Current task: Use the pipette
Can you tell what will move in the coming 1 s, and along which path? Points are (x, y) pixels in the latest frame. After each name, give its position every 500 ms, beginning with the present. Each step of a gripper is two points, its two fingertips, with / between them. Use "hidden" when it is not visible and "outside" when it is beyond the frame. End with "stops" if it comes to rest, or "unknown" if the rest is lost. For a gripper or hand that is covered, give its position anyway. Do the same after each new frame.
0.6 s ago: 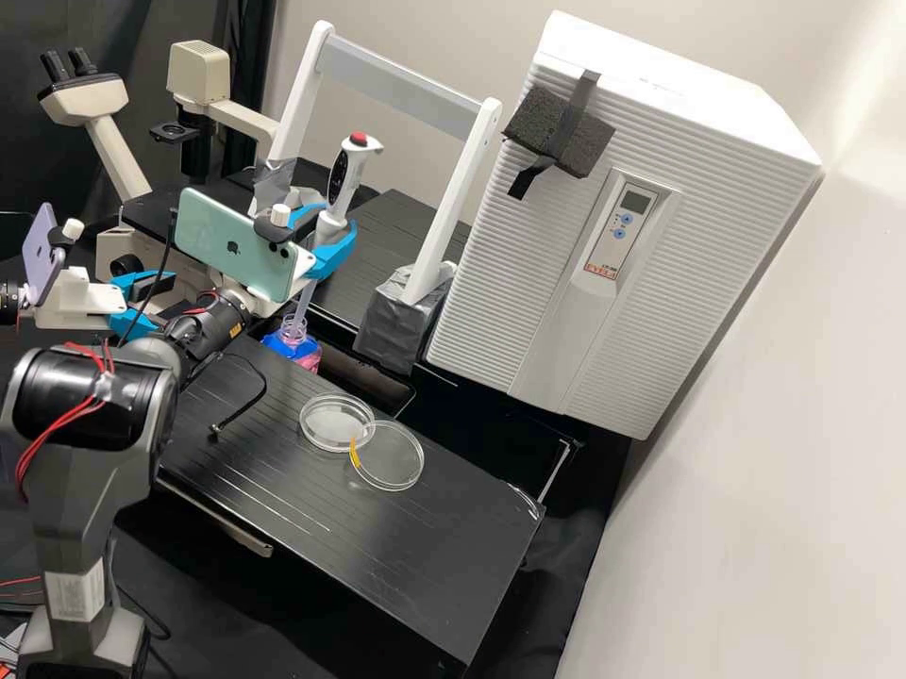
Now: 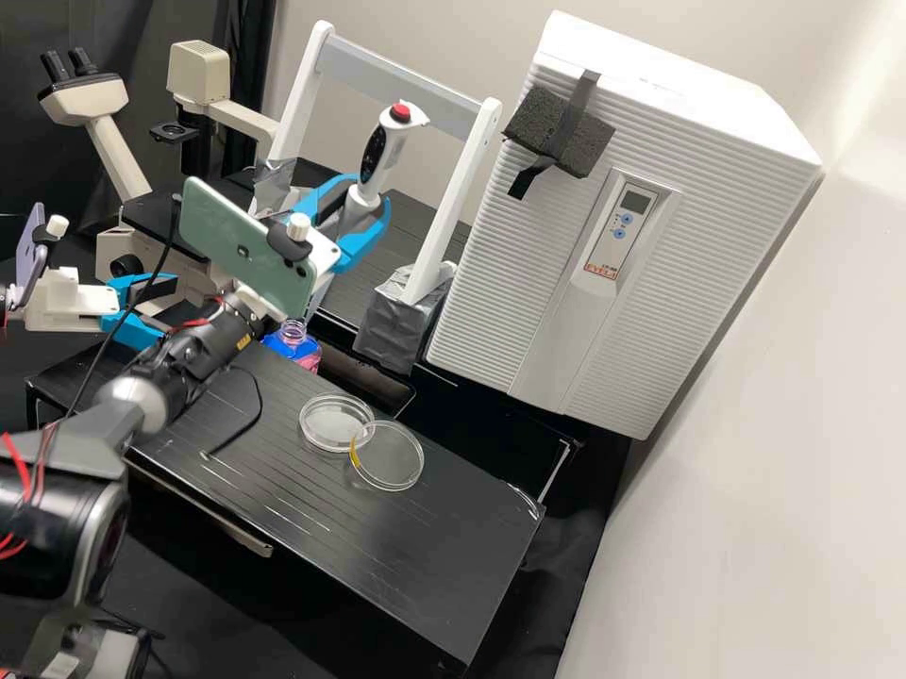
white pipette with red button: (364, 197) (388, 254) (398, 277)
robot's left gripper: (172, 341)/(160, 283) (166, 368)/(174, 301) (166, 374)/(180, 305)
robot's right gripper: (385, 211)/(347, 181) (414, 278)/(375, 244) (421, 292)/(381, 257)

